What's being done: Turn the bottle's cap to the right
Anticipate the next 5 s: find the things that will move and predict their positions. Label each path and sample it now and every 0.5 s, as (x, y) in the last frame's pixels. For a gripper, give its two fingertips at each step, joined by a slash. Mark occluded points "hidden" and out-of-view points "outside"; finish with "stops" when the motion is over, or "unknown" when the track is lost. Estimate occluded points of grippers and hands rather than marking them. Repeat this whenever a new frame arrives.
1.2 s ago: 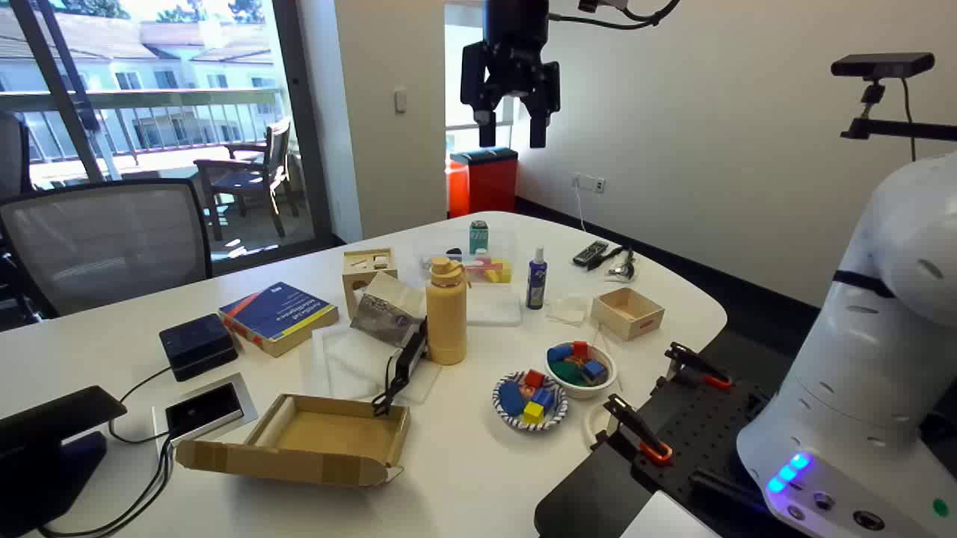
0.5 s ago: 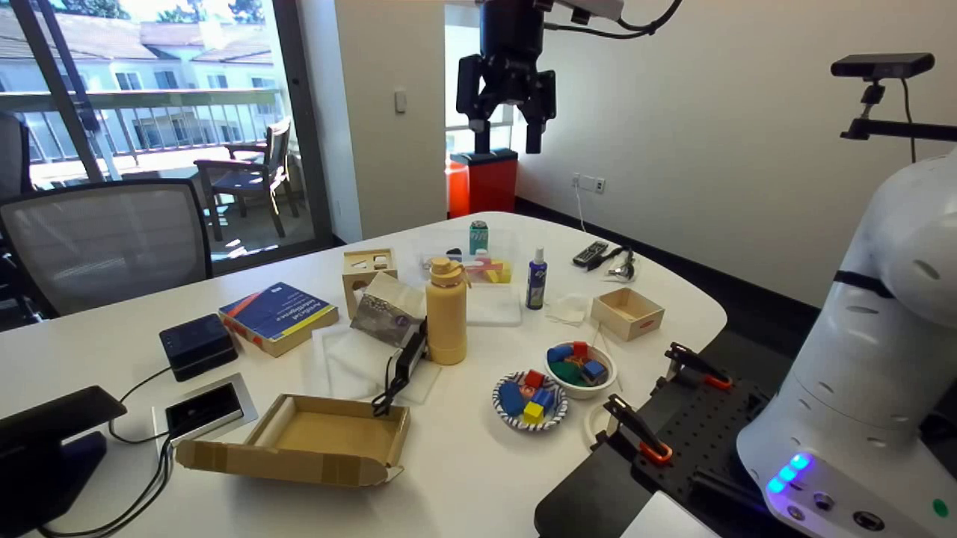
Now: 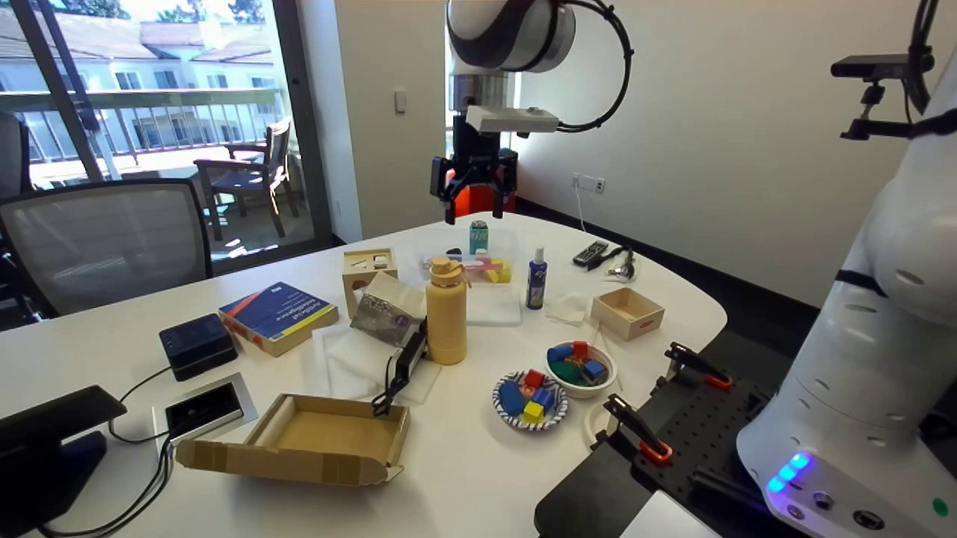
gripper: (494, 218)/(451, 223) (474, 246)/(433, 254) (465, 248)/(425, 255) (457, 252)/(420, 259) (458, 258)/(422, 265) (450, 264)/(431, 268) stops

